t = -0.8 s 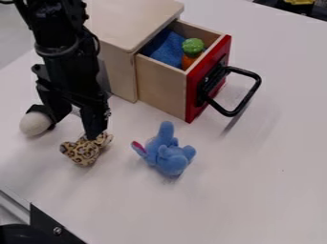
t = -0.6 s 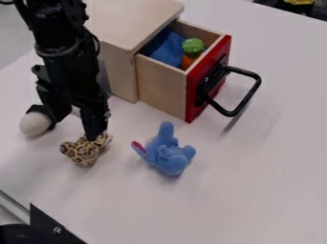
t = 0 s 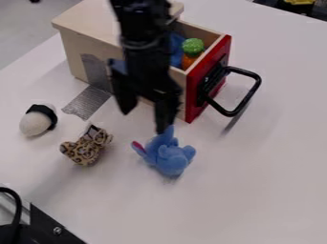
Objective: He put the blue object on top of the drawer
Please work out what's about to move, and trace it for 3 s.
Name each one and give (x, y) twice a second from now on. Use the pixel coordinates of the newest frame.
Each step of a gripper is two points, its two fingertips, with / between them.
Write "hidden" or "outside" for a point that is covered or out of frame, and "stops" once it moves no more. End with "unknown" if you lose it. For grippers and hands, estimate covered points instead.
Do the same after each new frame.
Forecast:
blue plush toy: (165, 152) (165, 152) (163, 141) (145, 77) (101, 2) (95, 9) (92, 13)
black robot gripper: (126, 114)/(161, 133) (143, 129)/(171, 146) (153, 126)/(171, 137) (138, 62)/(153, 70) outside outside (82, 0)/(102, 4)

